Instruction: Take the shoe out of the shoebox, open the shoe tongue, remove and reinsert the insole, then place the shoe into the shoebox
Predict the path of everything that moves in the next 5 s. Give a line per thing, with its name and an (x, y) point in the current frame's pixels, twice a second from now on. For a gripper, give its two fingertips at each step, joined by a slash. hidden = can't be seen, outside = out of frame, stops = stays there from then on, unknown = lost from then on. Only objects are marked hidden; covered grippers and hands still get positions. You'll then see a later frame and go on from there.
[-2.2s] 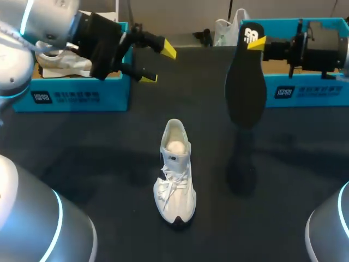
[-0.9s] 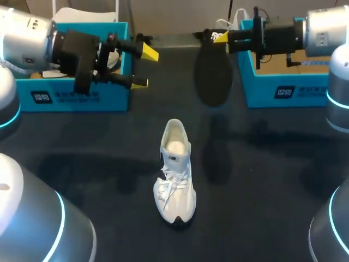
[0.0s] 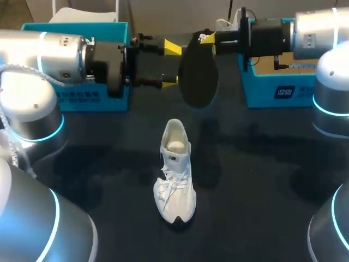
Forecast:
black and blue insole: (198, 71) (194, 72) (188, 72) (180, 72) (166, 73) (159, 74) (159, 71) (162, 63) (164, 53) (166, 49) (169, 55)
robot's left gripper: (182, 53)/(179, 79) (195, 57)/(194, 70) (197, 63)/(197, 65) (182, 64)/(182, 66) (166, 65)/(166, 67) (164, 65)/(164, 67) (164, 63)/(164, 65) (163, 57)/(162, 60) (168, 58)/(167, 60) (170, 48)/(170, 49) (171, 51)/(171, 51)
robot's right gripper: (200, 44)/(201, 45) (196, 44)/(196, 45) (195, 43)/(196, 49) (205, 38)/(208, 66) (228, 46)/(229, 73) (248, 49)/(247, 75) stops

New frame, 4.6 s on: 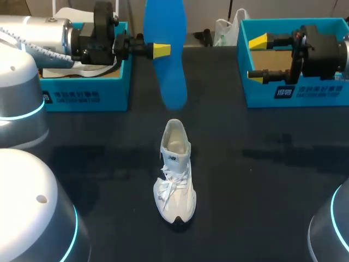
black and blue insole: (167, 48) (169, 56) (174, 66) (179, 76) (183, 86) stops
robot's left gripper: (170, 48)/(170, 49) (172, 55)/(172, 55) (177, 72)/(177, 70) (179, 75)/(178, 74) (185, 77)/(185, 75) stops
robot's right gripper: (249, 48)/(248, 74) (249, 48)/(248, 74) (249, 48)/(248, 74) (247, 52)/(247, 77) (234, 55)/(241, 78) (214, 48)/(232, 70) (197, 46)/(223, 65) (185, 46)/(217, 59) (176, 53)/(212, 59) (174, 57)/(210, 59) (172, 56)/(209, 58)

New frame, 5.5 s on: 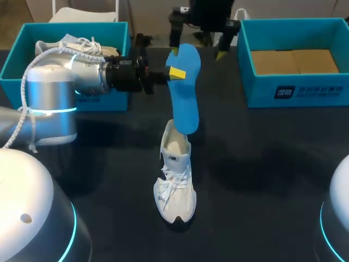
black and blue insole: (184, 87) (184, 87) (184, 87) (184, 87) (184, 87) (184, 87) (184, 87) (181, 79) (174, 61) (168, 44) (167, 43)
robot's left gripper: (185, 77)/(185, 76) (185, 77)/(185, 76) (185, 77)/(185, 76) (185, 77)/(185, 76) (185, 77)/(185, 76) (185, 77)/(185, 76) (185, 77)/(185, 76) (184, 73)/(183, 72) (174, 59)/(173, 59) (170, 49)/(170, 50) (168, 52)/(168, 53)
robot's right gripper: (179, 55)/(214, 58) (197, 55)/(229, 61) (206, 55)/(233, 67) (219, 63)/(238, 78) (225, 69)/(236, 86) (227, 68)/(232, 86) stops

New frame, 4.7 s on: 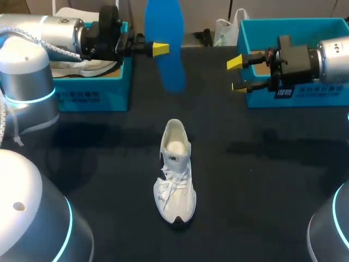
black and blue insole: (167, 38) (166, 46) (166, 55) (166, 60) (168, 67) (168, 67) (177, 71) (189, 74) (190, 75) (191, 77) (193, 80)
robot's left gripper: (169, 47)/(168, 48) (170, 55)/(170, 57) (170, 57)/(170, 59) (170, 59)/(170, 61) (171, 64)/(171, 66) (171, 66)/(171, 67) (181, 70)/(181, 71) (191, 72)/(191, 73) (192, 73)/(192, 74) (193, 75)/(193, 76) (183, 65)/(181, 79)
robot's right gripper: (227, 68)/(232, 86) (227, 68)/(232, 87) (227, 68)/(232, 87) (227, 68)/(232, 87) (227, 68)/(232, 87) (215, 73)/(221, 92) (199, 78)/(204, 96) (190, 79)/(194, 93) (190, 84)/(191, 90) (190, 87)/(190, 88) (192, 89)/(192, 90)

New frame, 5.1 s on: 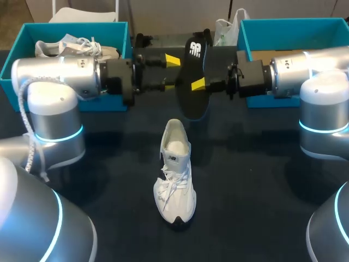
black and blue insole: (193, 80) (196, 76) (193, 69) (191, 67) (191, 67) (193, 68) (194, 76) (192, 77) (186, 81) (181, 90) (182, 95)
robot's left gripper: (179, 64)/(177, 81) (163, 71)/(158, 98) (154, 81)/(149, 111) (153, 87)/(145, 116) (153, 87)/(145, 116) (154, 96)/(145, 123) (151, 107)/(141, 131) (147, 121)/(138, 144) (144, 129)/(137, 151) (149, 129)/(142, 150) (151, 129)/(146, 151)
robot's right gripper: (192, 88)/(192, 89) (195, 87)/(195, 88) (193, 84)/(193, 84) (191, 83)/(191, 83) (191, 83)/(191, 83) (192, 85)/(193, 85) (193, 95)/(193, 95) (191, 96)/(192, 96) (184, 100)/(185, 100) (179, 108)/(179, 108) (180, 113)/(180, 112)

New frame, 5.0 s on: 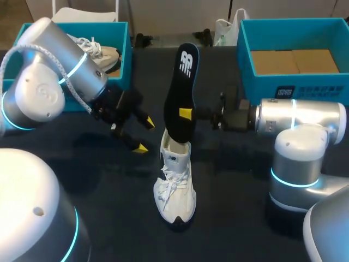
black and blue insole: (182, 95) (179, 97) (177, 100) (176, 102) (172, 105) (174, 111) (174, 117) (174, 125) (174, 130) (173, 128) (174, 125)
robot's right gripper: (180, 113)/(180, 112) (178, 114)/(178, 114) (176, 117)/(177, 117) (174, 118)/(175, 118) (171, 122)/(171, 121) (174, 127)/(174, 127) (173, 133)/(173, 132) (173, 143)/(173, 142) (173, 148)/(174, 148) (170, 145)/(172, 143) (170, 139)/(172, 136)

